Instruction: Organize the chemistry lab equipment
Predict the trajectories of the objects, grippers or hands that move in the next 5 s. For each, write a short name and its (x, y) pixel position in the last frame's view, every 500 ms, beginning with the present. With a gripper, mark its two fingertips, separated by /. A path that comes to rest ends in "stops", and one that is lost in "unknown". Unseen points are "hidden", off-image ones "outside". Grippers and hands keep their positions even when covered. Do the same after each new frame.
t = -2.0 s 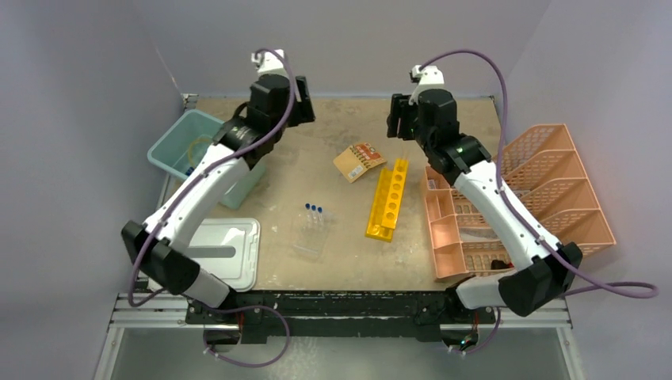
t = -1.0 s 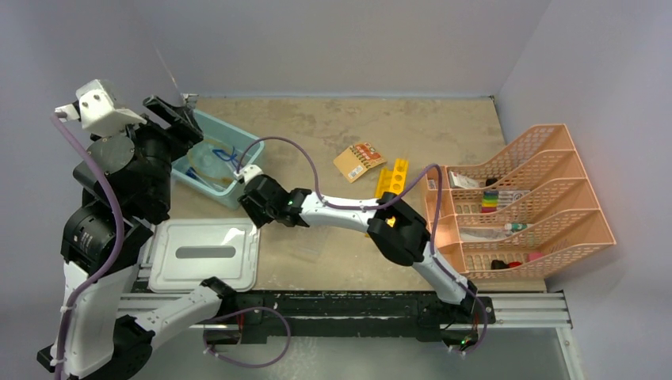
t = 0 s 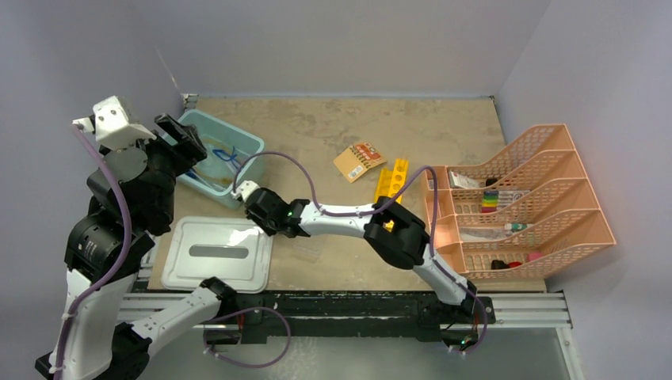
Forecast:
white plastic lid: (217, 254) (222, 255) (226, 255) (231, 253) (236, 252) (245, 255) (257, 260) stops
robot's left gripper: (161, 138)/(193, 124) (166, 136)/(198, 122) (173, 131)/(205, 118) (171, 132)/(203, 119) (163, 132)/(195, 117) (185, 169)/(213, 152) (202, 185)/(226, 170) (215, 174)/(241, 160) (224, 164)/(249, 152) stops
robot's right gripper: (264, 225)/(267, 222) (260, 225)/(264, 217) (257, 226)/(257, 223) (260, 223)/(261, 220) (259, 213)/(260, 209) (280, 223)/(280, 220) (296, 232)/(296, 229) (293, 229)/(299, 218) (312, 243)/(333, 237) (299, 251)/(318, 257) (292, 261)/(309, 270)

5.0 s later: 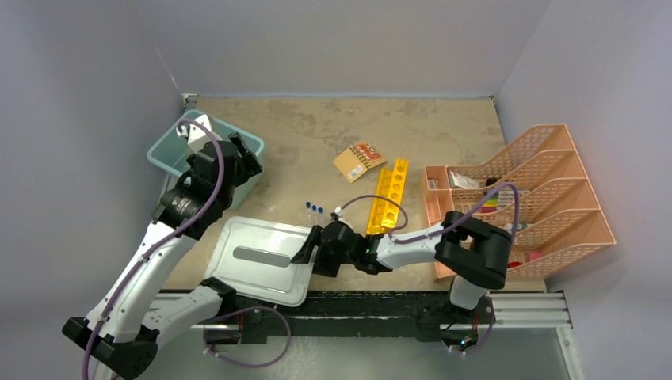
white plastic lid: (261, 260) (255, 256) (261, 245) (302, 181) (343, 126) (365, 105) (365, 97) (349, 86) (297, 99) (262, 116) (249, 132)
teal plastic bin: (207, 157) (207, 157) (207, 157) (207, 157) (207, 157) (215, 157) (235, 157) (253, 157) stops
robot's left gripper: (228, 167)/(253, 155) (225, 167)/(250, 154) (217, 156)/(243, 142) (217, 131)/(249, 118) (231, 141)/(257, 129) (263, 153)/(280, 145) (298, 137)/(311, 127) (269, 115)/(286, 105) (186, 117)/(209, 97) (166, 145)/(185, 120) (175, 156)/(192, 131)
robot's right gripper: (292, 261)/(309, 270) (288, 255)/(291, 257) (286, 240)/(288, 241) (324, 178)/(325, 179) (362, 115)/(364, 116) (382, 103)/(384, 104) (385, 98)/(388, 99) (376, 87)/(378, 88) (318, 101)/(319, 103) (285, 115)/(285, 117) (278, 130)/(278, 132)

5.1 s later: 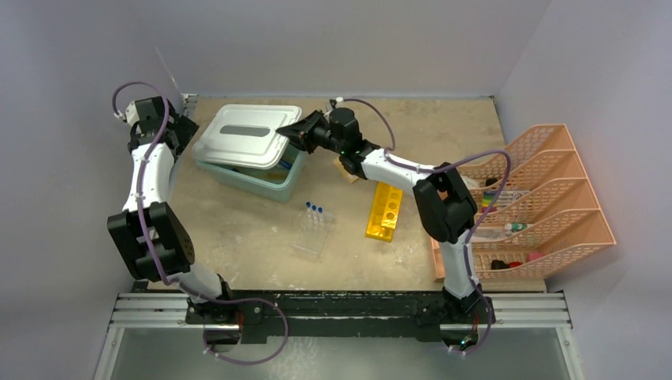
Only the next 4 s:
white plastic lid: (248, 134) (248, 144) (250, 146) stops
robot's left gripper: (176, 155)/(193, 131) (189, 154)/(206, 133) (185, 147)/(204, 128) (199, 145)/(214, 132) (203, 144)/(216, 132) (187, 123)/(208, 108) (199, 135)/(227, 122) (165, 166)/(197, 145) (154, 171)/(186, 148)
robot's right gripper: (277, 133)/(278, 135) (286, 137)/(296, 150) (298, 140)/(316, 150) (296, 148)/(316, 153) (307, 152)/(324, 156) (318, 139)/(340, 140) (397, 152)/(425, 152) (461, 160)/(496, 164) (462, 160)/(502, 163)

